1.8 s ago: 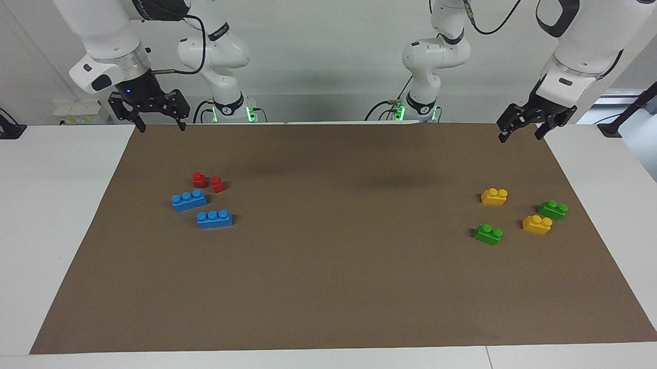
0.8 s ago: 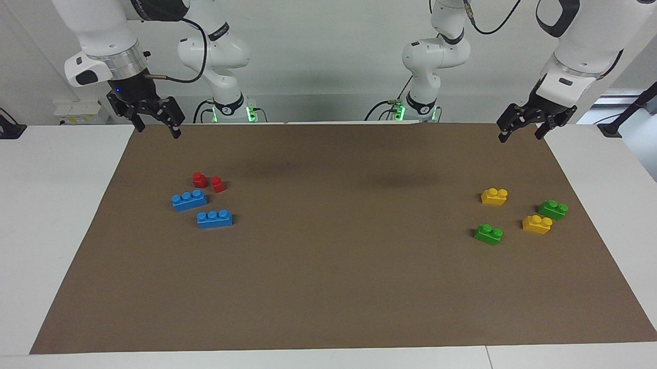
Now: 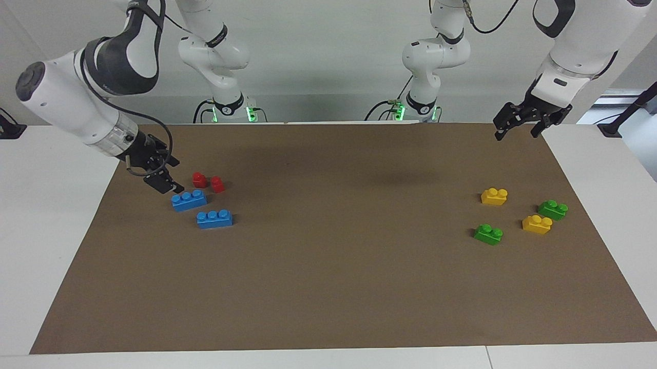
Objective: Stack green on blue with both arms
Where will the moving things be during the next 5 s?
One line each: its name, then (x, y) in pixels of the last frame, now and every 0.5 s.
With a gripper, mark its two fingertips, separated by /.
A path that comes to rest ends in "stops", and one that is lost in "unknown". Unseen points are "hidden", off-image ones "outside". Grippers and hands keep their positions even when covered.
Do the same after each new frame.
long blue brick: (215, 218) (215, 218) (215, 218) (215, 218) (215, 218) (215, 218) (214, 219) (213, 221) (246, 214) (294, 204) (335, 198)
green brick: (489, 235) (489, 235) (489, 235) (489, 235) (489, 235) (489, 235) (489, 235) (489, 235) (487, 235) (488, 227) (471, 208)
robot's left gripper: (501, 137)/(534, 134) (495, 146)/(522, 136) (492, 171)/(508, 155) (503, 206)/(508, 186) (506, 227)/(508, 204) (506, 241)/(504, 218) (502, 248)/(499, 224) (497, 248)/(495, 226) (495, 243)/(494, 234) (496, 242)/(496, 233) (484, 213)/(483, 203)
robot's right gripper: (177, 166)/(181, 190) (182, 184)/(179, 211) (190, 194)/(186, 220) (196, 202)/(193, 228) (200, 203)/(197, 229) (202, 208)/(200, 234) (208, 215)/(207, 235) (204, 221)/(204, 230) (216, 220)/(217, 229) (283, 201)/(286, 210) (331, 195)/(331, 204)

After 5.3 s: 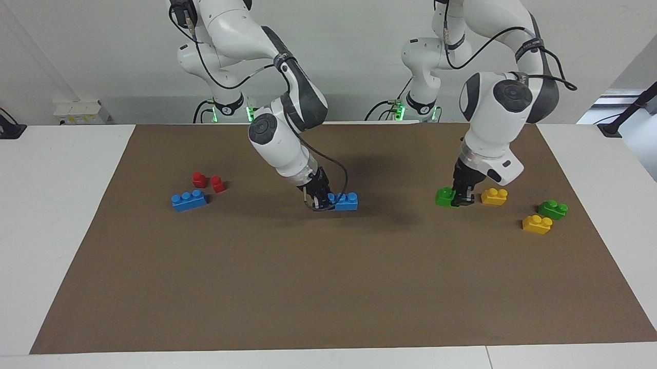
green brick: (448, 197) (403, 190) (368, 185) (354, 188) (347, 193) stops
robot's left gripper: (454, 205)/(453, 195) (408, 196)/(405, 187) (371, 191)/(369, 182) (362, 194)/(360, 186) (353, 199)/(351, 192) (350, 198)/(348, 191) (351, 203)/(349, 195) (351, 205)/(349, 197) (365, 212)/(361, 190) (408, 210)/(406, 188) (455, 214)/(462, 191)
robot's right gripper: (332, 199)/(332, 208) (333, 202)/(333, 211) (332, 203)/(332, 211) (331, 203)/(331, 211) (331, 203)/(331, 211) (331, 203)/(331, 211) (331, 203)/(332, 211) (331, 203)/(332, 211) (329, 197)/(329, 215) (319, 197)/(318, 220) (276, 191)/(282, 215)

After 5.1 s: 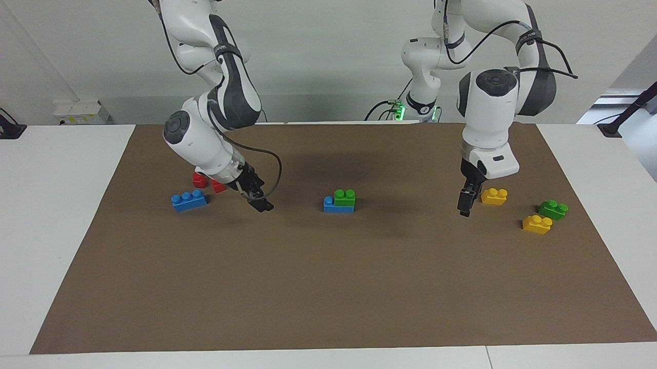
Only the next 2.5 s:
robot's left gripper: (467, 214)/(477, 192) (493, 198)/(520, 185) (503, 173)/(539, 168) (500, 149)/(534, 147) (493, 144)/(527, 143) (495, 144)/(530, 144)
robot's right gripper: (262, 186)/(271, 208) (208, 154)/(234, 164) (169, 122)/(204, 123) (154, 133)/(191, 132) (146, 138)/(184, 138) (145, 138)/(183, 138)

